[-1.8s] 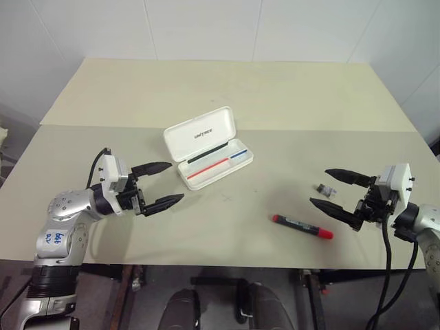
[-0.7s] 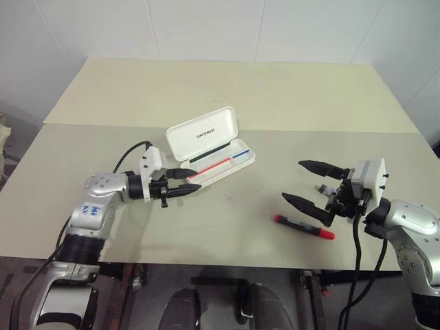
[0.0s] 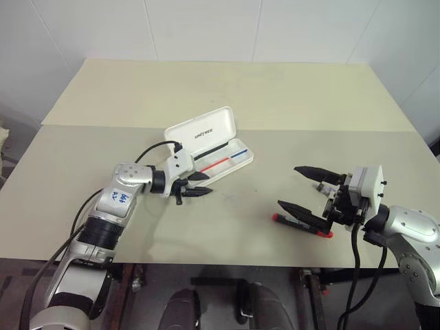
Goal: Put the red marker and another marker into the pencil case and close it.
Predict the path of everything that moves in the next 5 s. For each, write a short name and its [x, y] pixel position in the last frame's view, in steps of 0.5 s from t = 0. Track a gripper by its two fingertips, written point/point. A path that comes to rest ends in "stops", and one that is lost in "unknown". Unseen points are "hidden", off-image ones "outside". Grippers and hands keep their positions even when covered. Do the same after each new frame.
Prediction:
white pencil case: [208, 148] [204, 143] [199, 144] [222, 159] [239, 173] [238, 174] [236, 174] stops
left gripper: [210, 177]/[212, 190] [201, 180]/[204, 192] [199, 184]/[201, 191] [206, 197]/[208, 204] [210, 210]/[211, 217] [207, 208]/[208, 214] [204, 205]/[204, 212] [203, 200]/[201, 219] [218, 192]/[215, 222] [194, 176]/[190, 208] [164, 183]/[162, 215]
right gripper: [294, 168]/[277, 201] [295, 164]/[277, 197] [295, 162]/[277, 195] [294, 159]/[277, 194] [294, 157]/[276, 192] [294, 157]/[276, 192] [294, 157]/[276, 191] [293, 157]/[274, 192] [292, 160]/[274, 194] [304, 189]/[288, 217] [315, 206]/[302, 232]

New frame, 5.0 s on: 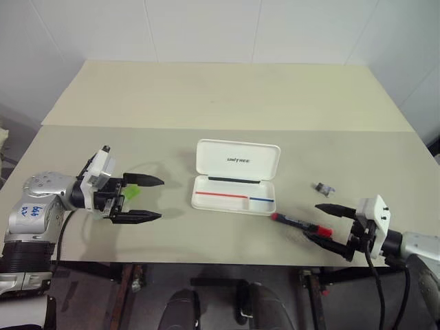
white pencil case: [236, 177] [236, 177] [239, 178] [234, 178] [229, 178] [225, 177] stops
red and black marker: [302, 225] [302, 225] [305, 226] [276, 213] [248, 200] [225, 189] [223, 186] stops
green-capped highlighter: [116, 203] [116, 203] [118, 202] [113, 205] [107, 207] [102, 209] [99, 211] [98, 212] [101, 211] stops
small grey eraser: [325, 190] [325, 190] [328, 191] hidden hidden hidden hidden hidden hidden [311, 186] [311, 185]
left gripper: [164, 183]/[162, 215] [164, 177]/[161, 210] [166, 175]/[162, 210] [166, 175]/[164, 210] [167, 175]/[167, 210] [168, 174]/[169, 210] [171, 175]/[171, 210] [129, 171]/[142, 202] [90, 185]/[110, 209] [83, 200]/[103, 218] [92, 202]/[107, 216]
right gripper: [315, 206]/[302, 232] [306, 221]/[304, 234] [309, 225]/[307, 234] [281, 210]/[279, 220] [253, 196]/[251, 206] [230, 184]/[229, 195] [221, 173]/[221, 200] [237, 168]/[236, 202] [254, 165]/[250, 200] [262, 166]/[256, 201] [266, 170]/[262, 207]

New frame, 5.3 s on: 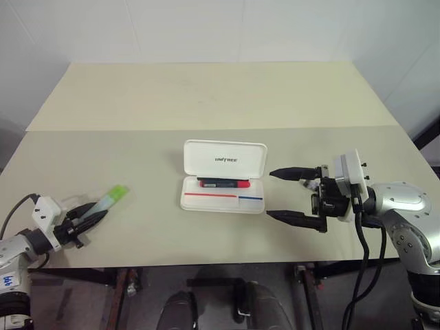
green-capped highlighter: [102, 206] [133, 181] [169, 184] [201, 189] [211, 195] [217, 199] stops
small grey eraser: [311, 185] [316, 188] [316, 188] [317, 188] [319, 189] [320, 189] [319, 189] [319, 189] [318, 189] stops
left gripper: [97, 203]/[108, 211] [129, 177]/[137, 189] [166, 179]/[171, 193] [198, 182]/[200, 197] [208, 188]/[209, 202] [214, 192]/[213, 205] [219, 188]/[217, 207] [226, 180]/[221, 210] [221, 173]/[216, 208] [215, 163]/[210, 201] [209, 155]/[203, 196]
right gripper: [269, 173]/[266, 212] [267, 175]/[264, 212] [272, 176]/[265, 213] [277, 178]/[267, 214] [277, 178]/[265, 214] [278, 178]/[265, 214] [279, 177]/[265, 212] [279, 174]/[265, 209] [289, 174]/[275, 204] [303, 175]/[289, 198] [314, 177]/[303, 191]

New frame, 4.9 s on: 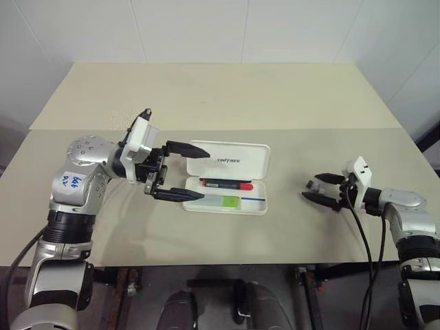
small grey eraser: [316, 187] [311, 186] [281, 186] [246, 203] [246, 202] [250, 204] [252, 199] stops
left gripper: [210, 155]/[205, 196] [203, 157]/[197, 197] [198, 165]/[193, 204] [195, 172]/[192, 210] [195, 172]/[192, 210] [195, 171]/[192, 208] [196, 168]/[194, 205] [188, 164]/[188, 199] [181, 181]/[181, 191] [157, 156]/[159, 159] [169, 147]/[171, 150]
right gripper: [314, 176]/[301, 193] [306, 180]/[302, 186] [277, 180]/[274, 189] [244, 198]/[241, 208] [244, 197]/[241, 207] [243, 197]/[243, 209] [236, 175]/[236, 206] [274, 166]/[268, 197] [283, 164]/[276, 194] [281, 168]/[274, 199] [282, 163]/[274, 193]

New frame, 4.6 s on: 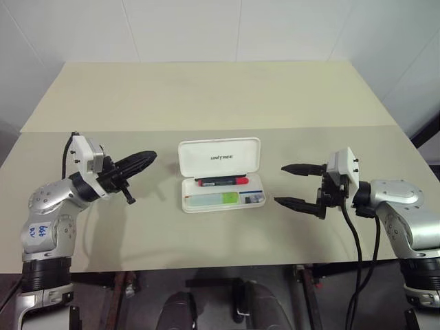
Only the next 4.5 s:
white pencil case: [221, 175] [225, 175] [229, 176] [230, 182] [232, 191] stops
left gripper: [155, 152]/[157, 155] [173, 146]/[175, 149] [187, 143]/[189, 145] [189, 156]/[191, 159] [209, 185]/[209, 188] [216, 192]/[217, 194] [215, 190]/[215, 193] [191, 175]/[193, 180] [176, 171]/[182, 192] [170, 168]/[178, 197]
right gripper: [281, 168]/[274, 199] [283, 162]/[274, 192] [286, 156]/[275, 186] [293, 156]/[280, 186] [292, 156]/[278, 185] [291, 157]/[275, 186] [290, 158]/[274, 186] [292, 162]/[277, 190] [301, 166]/[287, 194] [307, 168]/[294, 197]

